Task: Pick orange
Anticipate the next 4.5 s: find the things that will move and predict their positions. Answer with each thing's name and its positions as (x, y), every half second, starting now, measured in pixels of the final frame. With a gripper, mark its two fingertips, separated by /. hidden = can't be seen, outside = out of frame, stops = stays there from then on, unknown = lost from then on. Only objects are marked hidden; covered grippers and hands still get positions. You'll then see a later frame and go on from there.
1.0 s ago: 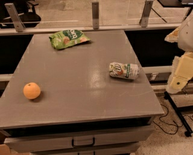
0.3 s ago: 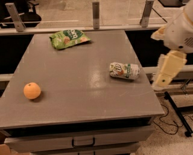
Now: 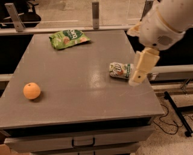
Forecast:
orange: (32, 91) (32, 91) (32, 91) (32, 91) (32, 91) (32, 91) (32, 91) (32, 91) (32, 91) (36, 84)
robot gripper: (133, 83)/(128, 33) (115, 80)/(109, 28) (104, 79)/(96, 30) (81, 87)/(77, 41) (61, 94)/(59, 49) (44, 100)/(44, 56) (34, 107)/(35, 64) (28, 109)/(31, 71) (27, 102)/(30, 81) (31, 92)/(33, 76)

